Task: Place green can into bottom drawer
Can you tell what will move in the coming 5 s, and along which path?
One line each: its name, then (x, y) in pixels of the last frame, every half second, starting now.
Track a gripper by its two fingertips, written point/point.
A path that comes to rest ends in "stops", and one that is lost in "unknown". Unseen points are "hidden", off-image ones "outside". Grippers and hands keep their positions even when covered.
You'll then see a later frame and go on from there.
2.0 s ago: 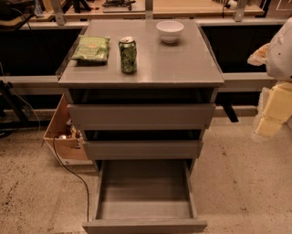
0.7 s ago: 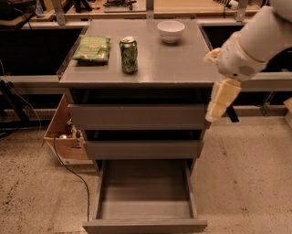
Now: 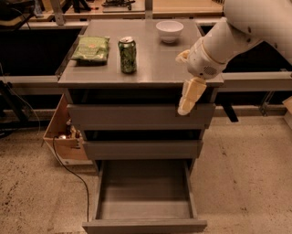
green can: (128, 55) (128, 55) (128, 55) (128, 55) (128, 55) (128, 55) (128, 55) (127, 55) (126, 57) (127, 63) (130, 69)
robot gripper: (181, 113)/(176, 59) (170, 111)/(167, 59) (159, 109)/(157, 59) (149, 98)/(152, 50) (142, 87)/(151, 42) (128, 80)/(140, 41) (119, 75)/(132, 42) (116, 68)/(127, 45) (118, 62)/(124, 48) (118, 68)/(125, 55) (122, 77)/(128, 62)

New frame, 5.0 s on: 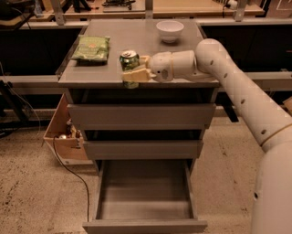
green can: (130, 69) (135, 76) (139, 89) (139, 91) (142, 106) (148, 126) (153, 147) (152, 146) (152, 152) (154, 162) (156, 170)
robot gripper: (122, 77)/(128, 62) (126, 85)/(132, 68) (131, 97)/(137, 80) (130, 100)/(136, 82) (133, 116)/(140, 98) (140, 136)/(146, 119) (146, 156)/(152, 139) (145, 156)/(151, 139) (145, 162)/(151, 145) (146, 171)/(153, 155) (149, 179)/(154, 164)

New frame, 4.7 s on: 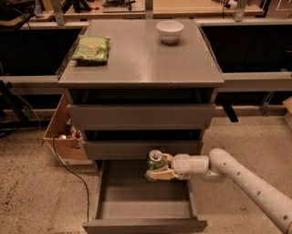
green can: (154, 165) (156, 173) (157, 180) (158, 185) (157, 188) (156, 191) (155, 196) (154, 199) (153, 199) (151, 200) (149, 200)
robot gripper: (147, 174)/(153, 159) (149, 181)/(155, 166) (151, 188)/(155, 173) (152, 193)/(156, 179) (151, 196)/(155, 181) (151, 199)/(154, 185) (150, 204)/(153, 190) (150, 208)/(153, 193) (148, 208)/(151, 193) (146, 208)/(149, 194) (146, 208)/(149, 194)

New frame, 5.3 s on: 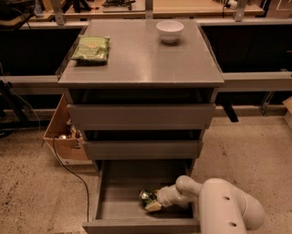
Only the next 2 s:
robot gripper: (146, 209)/(149, 194) (147, 215)/(152, 189) (151, 216)/(155, 185) (159, 209)/(162, 176) (169, 203)/(172, 168)

